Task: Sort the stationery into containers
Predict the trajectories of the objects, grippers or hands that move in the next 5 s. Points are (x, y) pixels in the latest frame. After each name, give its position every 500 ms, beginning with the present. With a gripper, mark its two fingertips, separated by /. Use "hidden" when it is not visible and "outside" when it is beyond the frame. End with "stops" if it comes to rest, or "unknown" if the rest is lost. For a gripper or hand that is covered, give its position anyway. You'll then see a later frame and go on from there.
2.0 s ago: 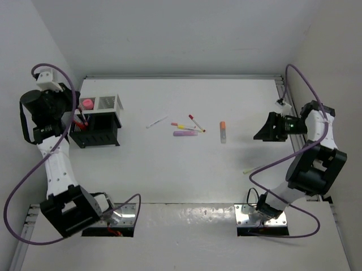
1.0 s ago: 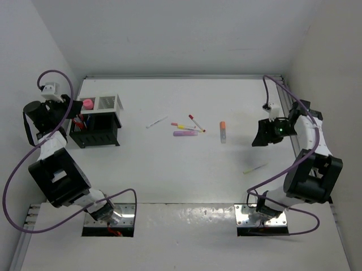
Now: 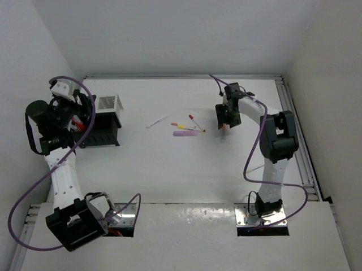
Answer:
orange-capped highlighter: (223, 132) (223, 132) (211, 123) (178, 118) (175, 120) (138, 95) (109, 94) (105, 99) (105, 102) stops
robot's left gripper: (79, 90)/(95, 95) (100, 88)/(115, 95) (142, 98)/(151, 101) (162, 98)/(171, 100) (170, 105)/(173, 106) (132, 80)/(136, 80) (102, 77)/(106, 77) (93, 84)/(104, 83) (96, 82)/(112, 81) stops
robot's right gripper: (219, 128)/(229, 127) (223, 134)/(226, 134) (209, 125)/(212, 124) (179, 121)/(181, 119) (172, 119)/(174, 117) (180, 116)/(193, 108) (197, 125)/(205, 120) (197, 133)/(203, 127) (186, 138)/(187, 131) (186, 138)/(188, 132) (187, 140)/(188, 135)

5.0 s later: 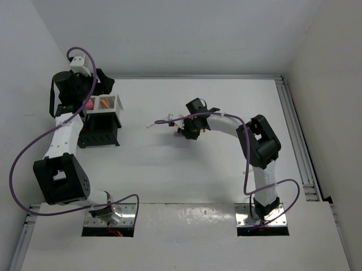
purple highlighter: (186, 134) (186, 134) (185, 136) (185, 142) (173, 127) (154, 114) (143, 111) (115, 91) (98, 85) (103, 101) (105, 106)
robot's left gripper: (97, 79)/(113, 80) (98, 78)/(113, 79) (98, 78)/(113, 79) (98, 78)/(113, 79) (115, 100)/(127, 102) (134, 113)/(143, 111) (145, 115)/(149, 113) (100, 70)/(104, 69) (97, 85)/(100, 85) (97, 91)/(111, 90) (99, 83)/(114, 84)
robot's right gripper: (187, 139)/(188, 134) (188, 145)/(189, 137) (188, 138)/(190, 129) (189, 142)/(190, 137) (182, 138)/(183, 135) (158, 121)/(160, 118) (150, 124)/(152, 120) (171, 121)/(181, 110) (216, 129)/(227, 123) (247, 157)/(252, 150) (253, 174)/(254, 161)

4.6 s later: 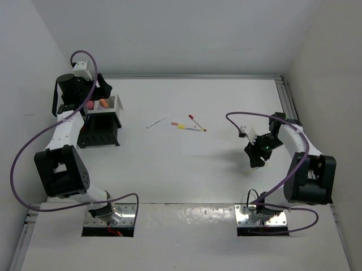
pale yellow pen: (255, 168) (249, 166) (242, 163) (200, 128) (171, 118) (161, 110) (162, 113) (162, 138) (162, 150) stops
robot's left gripper: (97, 87)/(111, 87) (99, 84)/(114, 85) (100, 83)/(115, 84) (124, 95)/(139, 100) (148, 96)/(157, 100) (148, 92)/(156, 96) (154, 94)/(160, 100) (161, 97)/(161, 97) (118, 95)/(130, 97) (86, 102)/(103, 97) (84, 101)/(103, 101)
robot's right gripper: (251, 166)/(254, 158) (254, 175)/(254, 163) (245, 170)/(245, 169) (197, 128)/(197, 127) (162, 110)/(163, 110) (158, 110)/(159, 110) (162, 106)/(162, 105) (157, 110)/(157, 110) (173, 142)/(176, 135) (160, 156)/(166, 150) (160, 150)/(163, 147)

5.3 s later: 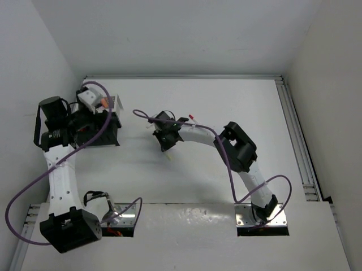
pale yellow pen: (165, 150) (166, 139) (163, 145) hidden (106, 110) (100, 112) (106, 121) (109, 124) stops
white pen with blue print: (157, 122) (157, 122) (157, 122) (157, 122) (157, 122) (157, 122) (157, 122) (157, 122) (159, 124) (168, 138) (174, 151)
robot's left gripper: (102, 104)/(117, 117) (154, 134)/(149, 154) (170, 144)/(163, 156) (171, 150)/(169, 152) (133, 97)/(135, 99) (99, 88)/(101, 88) (94, 98)/(105, 98) (100, 99)/(113, 101) stops
robot's right gripper: (164, 149)/(165, 148) (165, 137)/(166, 137) (159, 145)/(159, 146) (157, 143)/(157, 143) (194, 108)/(199, 112) (201, 117)/(206, 115) (178, 120)/(184, 114) (163, 126)/(166, 113) (155, 126)/(157, 117) (167, 138)/(167, 136) (175, 153)/(175, 150)

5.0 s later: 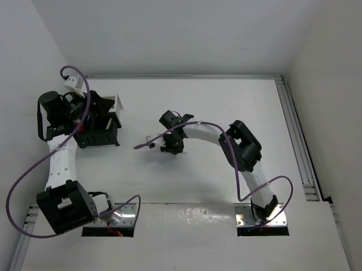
robot's left gripper: (100, 96)/(114, 100) (117, 99)/(127, 113) (156, 122)/(156, 141) (172, 145)/(165, 159) (174, 145)/(166, 158) (177, 135)/(170, 150) (164, 130)/(162, 145) (162, 137)/(162, 140) (127, 113)/(129, 114) (103, 102)/(106, 102) (101, 107)/(103, 107)
robot's right gripper: (175, 153)/(175, 150) (177, 153)/(178, 152) (169, 147)/(170, 147) (161, 137)/(161, 138) (160, 134)/(160, 135) (160, 137)/(160, 138) (162, 141)/(162, 142) (162, 134)/(162, 138) (212, 95)/(210, 101) (227, 89)/(225, 95) (239, 76)/(235, 80)

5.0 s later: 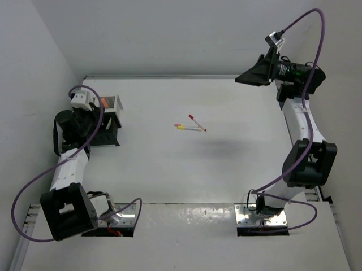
robot's left gripper: (101, 107)/(103, 108) (105, 113)/(107, 114) (102, 110)/(108, 110) (98, 99)/(107, 100) (105, 69)/(125, 81) (137, 91)/(149, 104) (173, 108)/(176, 114) (154, 99)/(163, 108) (130, 105)/(140, 112) stops
robot's right gripper: (240, 76)/(235, 79) (240, 77)/(236, 81) (240, 78)/(236, 82) (240, 80)/(236, 83) (249, 67)/(244, 66) (239, 50)/(248, 52) (237, 115)/(242, 113) (204, 111)/(208, 109) (193, 117)/(198, 114) (194, 121)/(198, 118) (201, 119)/(202, 118)

